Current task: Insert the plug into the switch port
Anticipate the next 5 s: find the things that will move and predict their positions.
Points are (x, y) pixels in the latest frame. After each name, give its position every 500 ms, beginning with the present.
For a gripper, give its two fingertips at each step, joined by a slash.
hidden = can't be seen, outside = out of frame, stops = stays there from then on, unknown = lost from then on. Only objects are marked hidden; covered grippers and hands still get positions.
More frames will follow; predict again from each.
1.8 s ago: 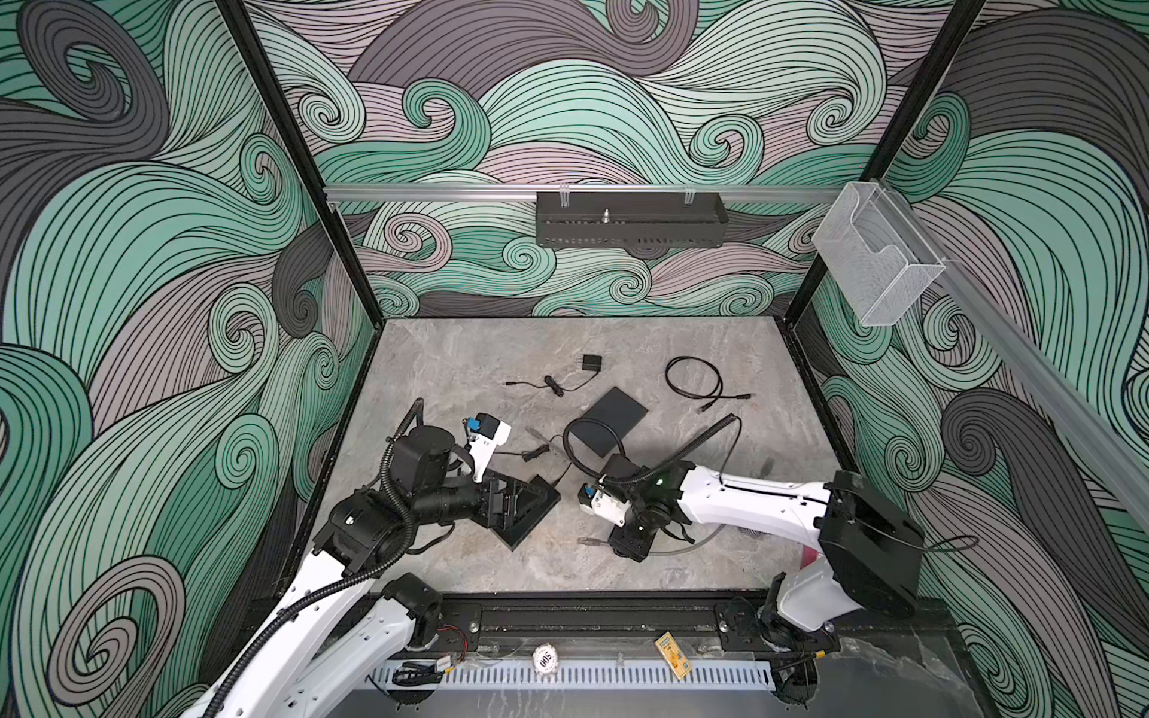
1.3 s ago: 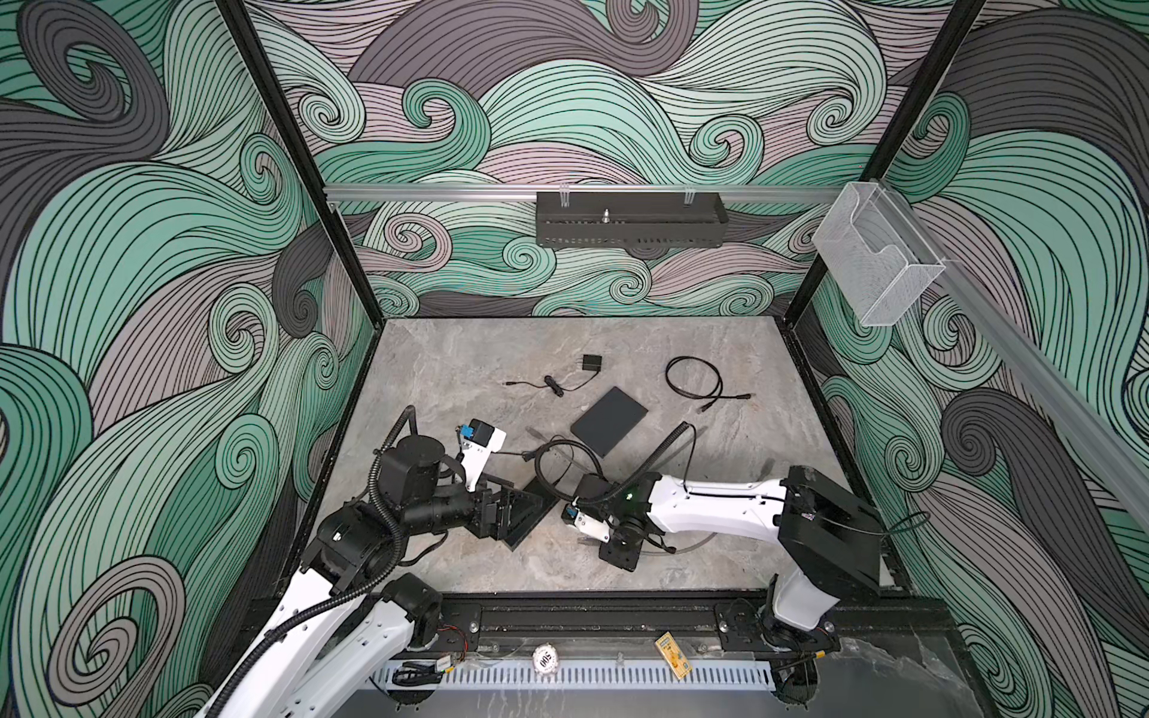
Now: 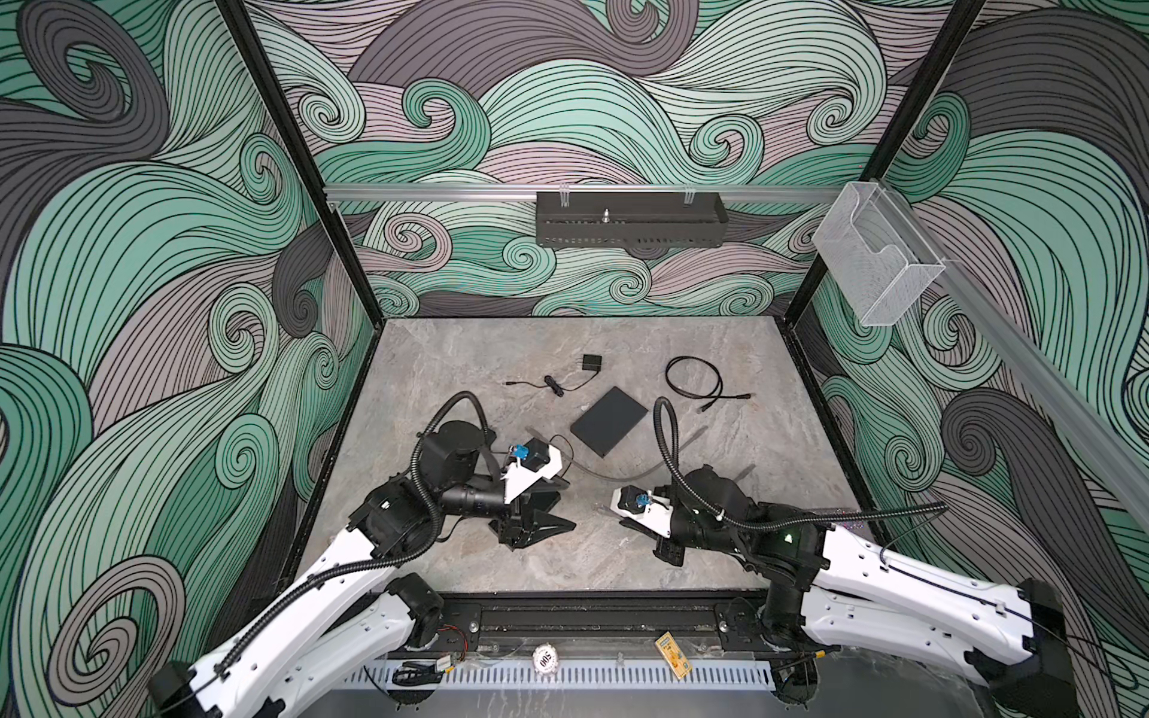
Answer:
robot's left gripper: (569, 487)/(574, 525) (587, 487)/(587, 528) (587, 492)/(589, 525) (589, 496)/(591, 517) (591, 502)/(592, 510) (591, 502)/(592, 506) (586, 505)/(586, 510) (583, 516)/(583, 520) stops
robot's right gripper: (622, 522)/(622, 520) (623, 528)/(623, 526) (619, 515)/(620, 513) (616, 516)/(617, 514) (616, 514)/(617, 512) (617, 518)/(619, 512) (616, 556)/(620, 523) (603, 547)/(605, 523) (597, 542)/(599, 528) stops

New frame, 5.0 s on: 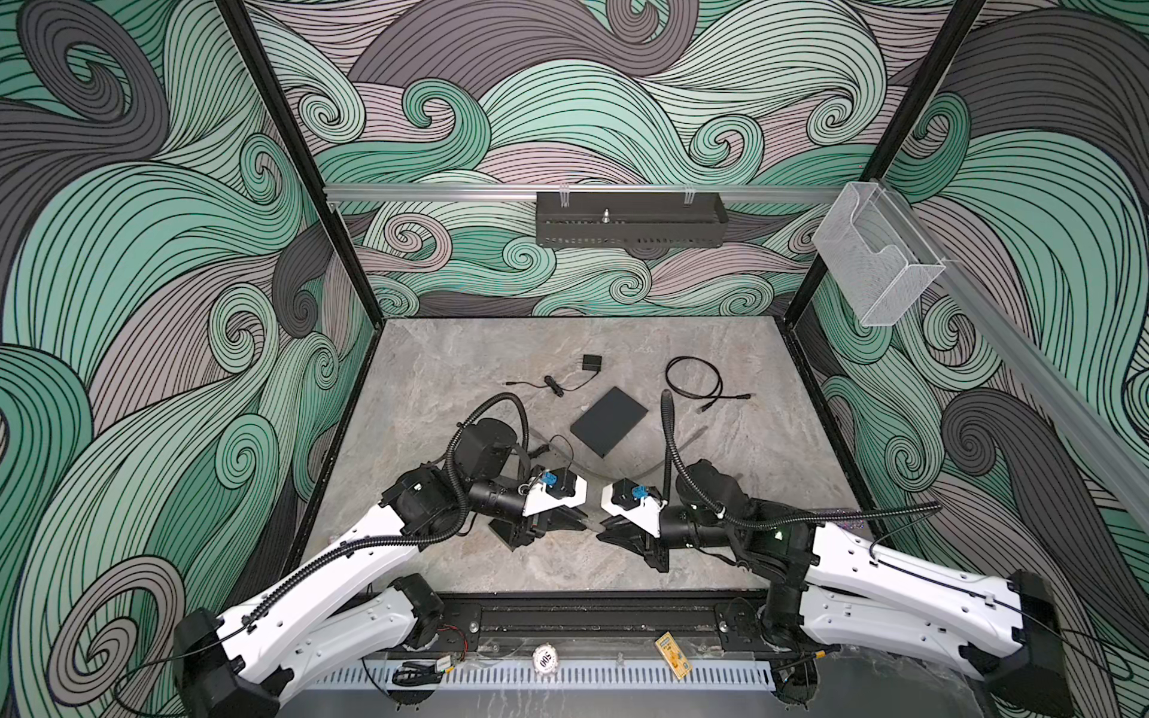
grey ethernet cable: (668, 510) (670, 513) (679, 533) (674, 533) (670, 533) stops
robot's left gripper: (585, 520)/(584, 524) (573, 463)/(586, 520) (494, 482)/(526, 478) (485, 496)/(516, 488) (515, 513)/(543, 505) (517, 513)/(536, 507) (510, 523)/(529, 519) stops
robot's right gripper: (598, 537)/(599, 528) (600, 531)/(600, 527) (599, 521)/(601, 518) (578, 523)/(580, 520) (577, 528)/(580, 525) (596, 529)/(597, 526) (584, 534)/(585, 531) (576, 533)/(578, 530) stops

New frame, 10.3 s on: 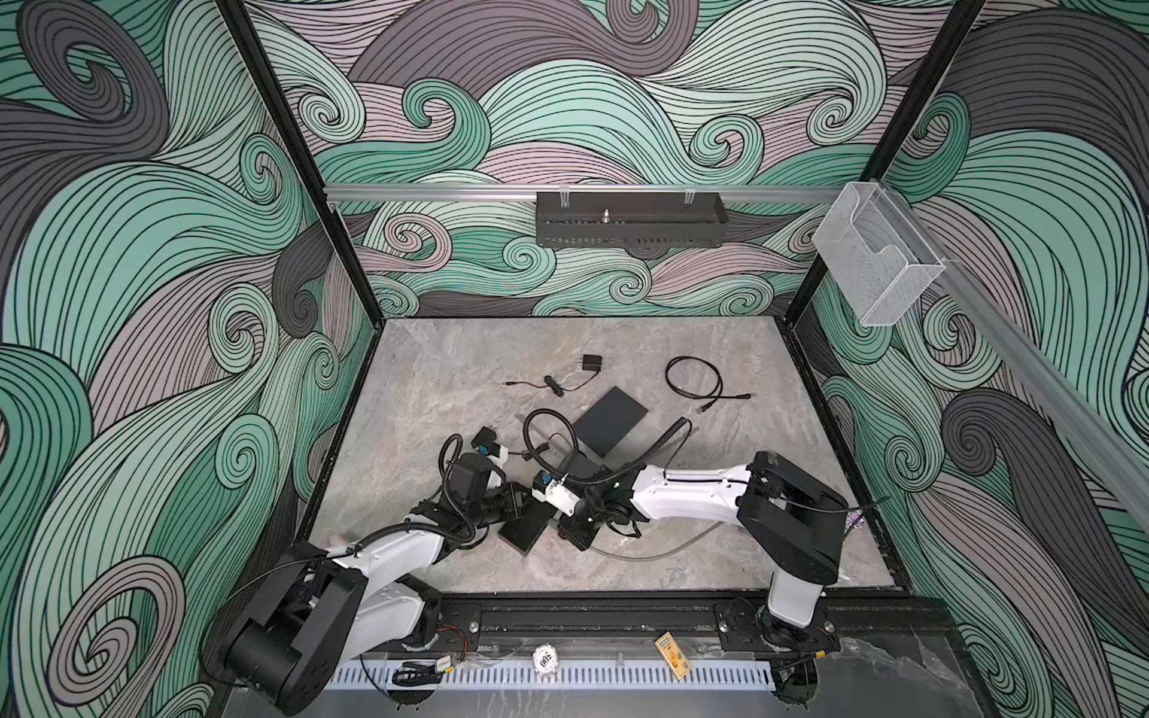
robot's left gripper: (526, 499)/(535, 498) (518, 509)/(529, 506) (518, 507)/(532, 504) (516, 503)/(536, 498) (500, 466)/(534, 476) stops
robot's right gripper: (560, 535)/(562, 532) (554, 531)/(560, 522) (554, 512)/(580, 473) (598, 460)/(634, 441) (550, 433)/(567, 421) (537, 437)/(552, 426) (535, 438)/(544, 432) (547, 438)/(550, 435) (540, 429)/(549, 423) (538, 440)/(543, 437) (557, 444)/(558, 443)

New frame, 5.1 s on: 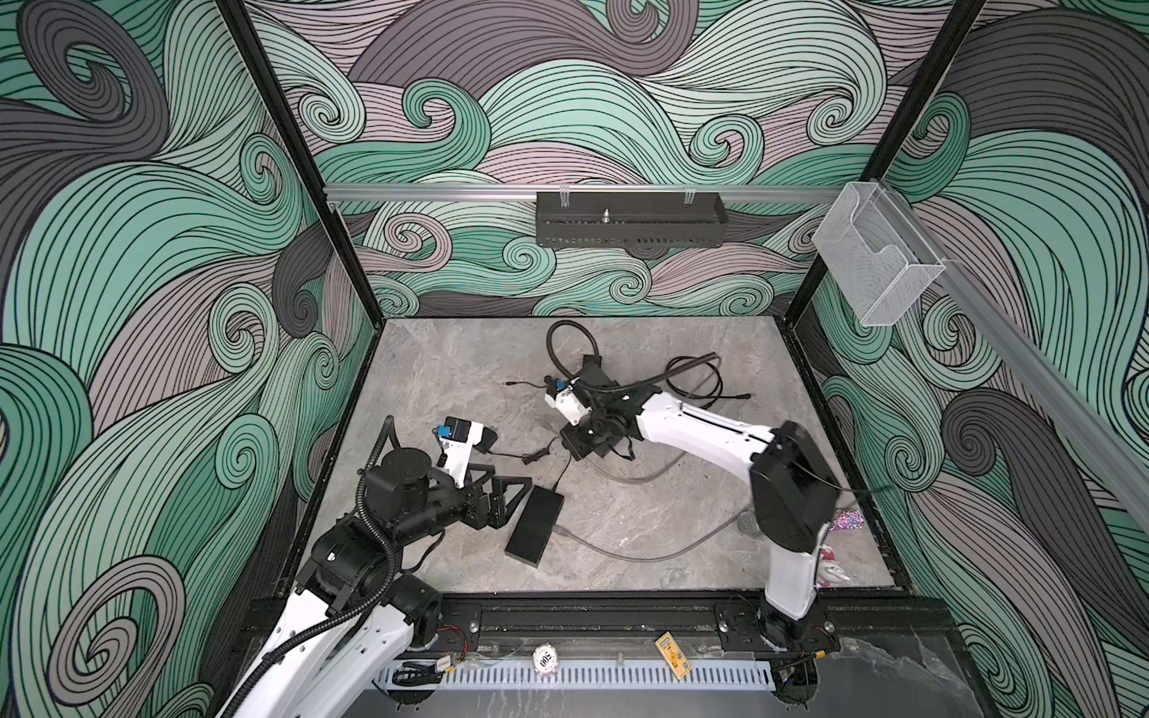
grey ethernet cable: (628, 461) (670, 502) (686, 525) (700, 544) (689, 555) (678, 557) (668, 550) (662, 546) stops
robot's left gripper: (496, 470)/(531, 481) (519, 499)/(546, 495) (537, 489)/(558, 485) (553, 458)/(565, 489) (556, 494)/(553, 548) (561, 509)/(554, 562) (562, 516)/(556, 558) (564, 509)/(563, 535) (568, 514)/(567, 526) stops
robot's right gripper: (566, 444)/(568, 443) (630, 505)/(632, 503) (631, 522)/(632, 520) (639, 531)/(640, 528) (630, 560)/(630, 557) (615, 563)/(614, 560) (608, 550)/(607, 548) stops

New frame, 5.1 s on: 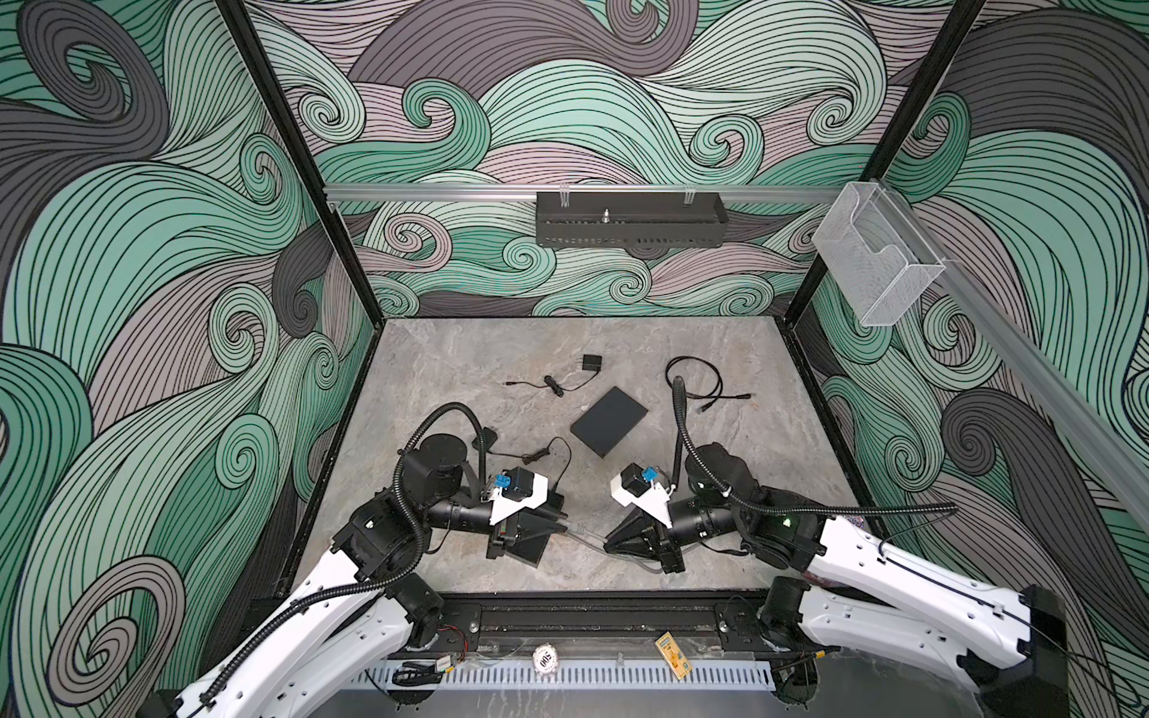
grey ethernet cable: (657, 544) (656, 540) (654, 534) (652, 528) (649, 523) (648, 522) (648, 522) (670, 512) (689, 503) stops
robot's left gripper: (566, 519)/(566, 525) (565, 512)/(565, 517) (561, 509)/(562, 514) (561, 509)/(562, 514) (561, 509)/(562, 514) (562, 508)/(562, 514) (562, 508)/(562, 514) (550, 475)/(563, 507) (532, 482)/(550, 490) (516, 490)/(537, 490) (511, 487)/(534, 488)
robot's right gripper: (605, 548)/(605, 545) (617, 545)/(617, 521) (584, 543)/(586, 516) (574, 531)/(576, 510) (569, 524)/(570, 514) (571, 526)/(572, 515) (572, 525)/(573, 519) (589, 507)/(590, 502) (642, 475)/(645, 472) (621, 504)/(624, 501) (606, 507)/(608, 503)

